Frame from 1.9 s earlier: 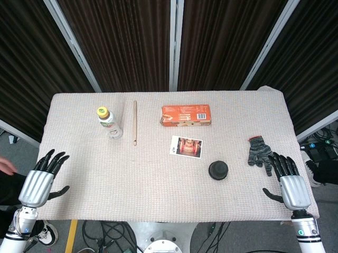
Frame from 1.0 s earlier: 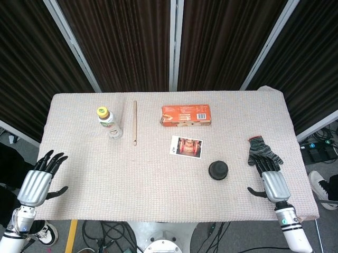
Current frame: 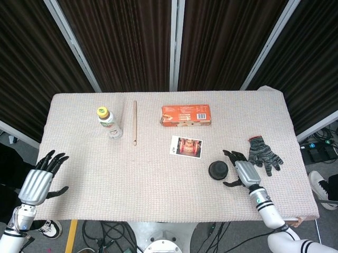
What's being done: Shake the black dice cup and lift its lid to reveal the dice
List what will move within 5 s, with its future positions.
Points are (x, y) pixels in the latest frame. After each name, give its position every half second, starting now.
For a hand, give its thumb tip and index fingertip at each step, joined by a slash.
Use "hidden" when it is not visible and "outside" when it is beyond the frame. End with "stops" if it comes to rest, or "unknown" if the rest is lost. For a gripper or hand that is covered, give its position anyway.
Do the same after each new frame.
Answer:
black dice cup lid: (219, 170) (219, 170) (219, 170) (219, 170) (219, 170) (220, 166) (220, 157) (226, 151) (220, 154) (237, 156) (211, 155)
black dice cup base: (218, 170) (218, 170) (218, 170) (218, 170) (218, 170) (220, 167) (219, 157) (225, 152) (220, 155) (236, 156) (210, 156)
right robot hand: (223, 183)/(223, 150) (219, 183)/(219, 151) (217, 182)/(216, 151) (217, 181)/(216, 150) (217, 180)/(217, 150) (218, 177)/(217, 155) (217, 169)/(217, 146) (222, 164)/(222, 140) (217, 166)/(217, 143) (232, 166)/(234, 145) (208, 166)/(208, 144)

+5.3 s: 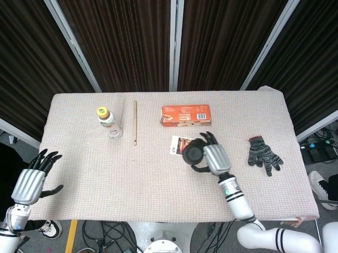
black dice cup lid: (193, 154) (220, 154) (233, 153) (207, 160) (190, 167) (203, 161) (207, 161) (221, 163) (218, 169) stops
black dice cup base: (193, 155) (220, 155) (232, 154) (206, 161) (190, 168) (203, 162) (206, 162) (221, 164) (217, 170) stops
right robot hand: (192, 166)/(191, 143) (218, 165)/(217, 143) (230, 165)/(230, 143) (205, 172)/(204, 149) (190, 178)/(186, 155) (202, 172)/(200, 150) (206, 173)/(203, 150) (219, 174)/(218, 152) (216, 179)/(215, 159) (218, 181)/(216, 156) (219, 182)/(217, 150)

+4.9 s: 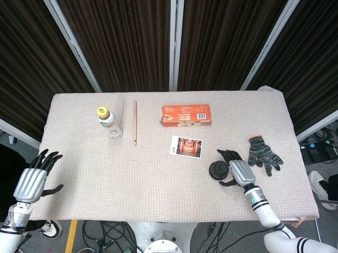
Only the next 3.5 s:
black dice cup lid: (219, 170) (219, 170) (219, 168) (226, 161) (243, 153) (234, 148) (231, 147) (231, 147)
right robot hand: (219, 182)/(217, 150) (218, 179)/(217, 150) (218, 178)/(217, 152) (224, 170)/(226, 143) (241, 163)/(246, 137) (234, 157)/(239, 129) (243, 162)/(250, 130) (267, 172)/(273, 144)

